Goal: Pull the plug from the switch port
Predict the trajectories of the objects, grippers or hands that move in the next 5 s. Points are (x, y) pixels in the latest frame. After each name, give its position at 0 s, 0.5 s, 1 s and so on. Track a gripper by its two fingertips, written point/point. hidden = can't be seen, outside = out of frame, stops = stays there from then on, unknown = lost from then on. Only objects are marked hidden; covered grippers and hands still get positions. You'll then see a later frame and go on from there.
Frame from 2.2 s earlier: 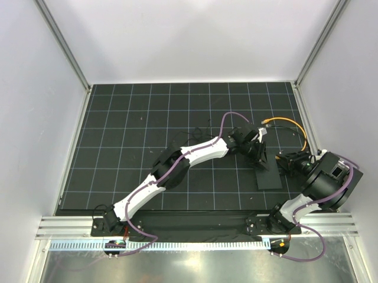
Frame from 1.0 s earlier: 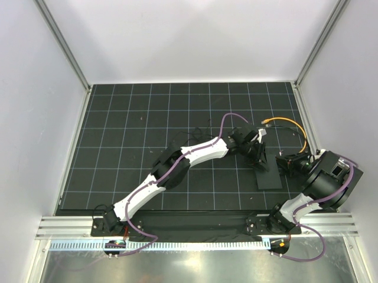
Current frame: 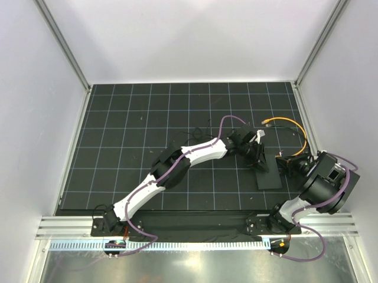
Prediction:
right gripper: (278, 163)/(276, 158) (278, 163)/(276, 158) (280, 163)/(278, 157) (281, 162)/(279, 157) (281, 161)/(280, 156) (282, 158)/(281, 152) (281, 158)/(280, 152) (280, 158)/(280, 152) (280, 157)/(279, 152) (281, 157)/(280, 152) (286, 153)/(286, 148)

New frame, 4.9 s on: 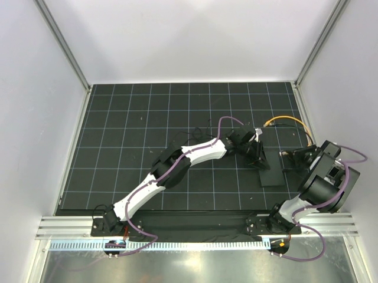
orange ethernet cable: (294, 133) (290, 118) (273, 103) (250, 95) (246, 96) (242, 97) stops
left gripper: (270, 169)/(267, 162) (263, 166)/(261, 158) (242, 141)/(240, 132) (229, 138)/(228, 129) (234, 138)/(232, 129) (239, 141)/(237, 131) (256, 155)/(254, 147) (266, 166)/(267, 158) (269, 169)/(269, 162) (272, 168)/(272, 160) (273, 168)/(272, 161)
right gripper: (285, 156)/(285, 151) (293, 133)/(293, 129) (280, 110)/(280, 106) (260, 106)/(260, 102) (265, 116)/(265, 109) (271, 128)/(270, 120) (279, 168)/(278, 156) (291, 175)/(291, 166) (287, 176)/(287, 167) (283, 175)/(284, 168) (283, 175)/(283, 169)

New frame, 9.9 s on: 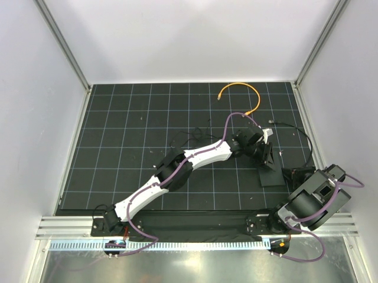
black ethernet cable: (295, 145) (295, 145) (296, 145) (298, 144) (299, 140) (296, 120) (292, 100) (292, 106) stops
left gripper: (275, 170)/(273, 163) (275, 170)/(273, 163) (275, 170)/(273, 163) (275, 170)/(273, 163) (273, 167)/(271, 160) (254, 136)/(252, 127) (232, 112)/(229, 104) (213, 131)/(212, 123) (202, 135)/(203, 127) (189, 140)/(188, 131) (187, 141)/(185, 132)
right gripper: (283, 172)/(282, 168) (283, 172)/(282, 168) (284, 173)/(284, 169) (291, 172)/(291, 168) (295, 166)/(295, 162) (301, 137)/(301, 133) (302, 104)/(300, 100) (293, 81)/(290, 74) (269, 85)/(264, 79) (266, 101)/(260, 97) (265, 107)/(260, 105)

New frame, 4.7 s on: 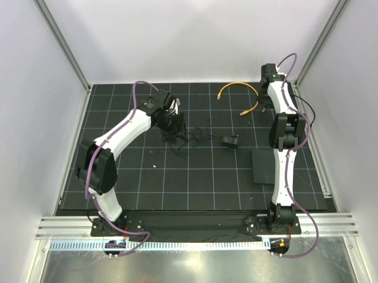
black ethernet cable: (292, 107) (292, 107) (292, 106) (282, 91) (262, 75) (246, 75) (232, 90) (234, 93) stops
left gripper: (187, 141)/(185, 132) (187, 141)/(185, 132) (187, 141)/(185, 132) (187, 142)/(186, 133) (187, 143)/(186, 134) (186, 143)/(185, 134) (185, 143)/(184, 134) (196, 145)/(195, 136) (222, 155)/(222, 147) (244, 163)/(244, 155) (246, 165)/(246, 157)
right gripper: (266, 108)/(260, 106) (265, 106)/(260, 104) (264, 104)/(260, 103) (254, 87)/(250, 85) (237, 78)/(233, 76) (223, 84)/(219, 82) (218, 94)/(214, 91) (244, 107)/(236, 100) (269, 142)/(260, 130) (288, 172)/(280, 156) (284, 177)/(282, 162)

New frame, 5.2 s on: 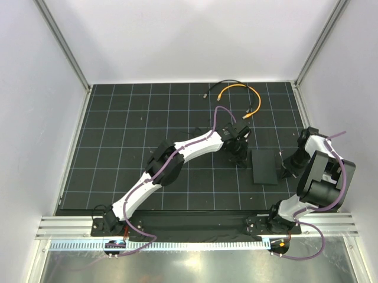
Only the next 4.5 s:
left gripper: (246, 167)/(247, 159) (251, 167)/(252, 159) (251, 162)/(252, 155) (250, 154)/(253, 153) (242, 148)/(247, 148) (227, 152)/(233, 154) (210, 157)/(216, 159) (193, 165)/(201, 165) (182, 177)/(184, 174) (175, 186)/(173, 179)
right gripper: (282, 177)/(281, 163) (275, 186)/(276, 173) (261, 190)/(260, 176) (261, 183)/(257, 171) (259, 175)/(255, 165) (262, 181)/(258, 172) (259, 184)/(255, 176) (253, 176)/(250, 169) (251, 173)/(248, 165) (249, 170)/(246, 162)

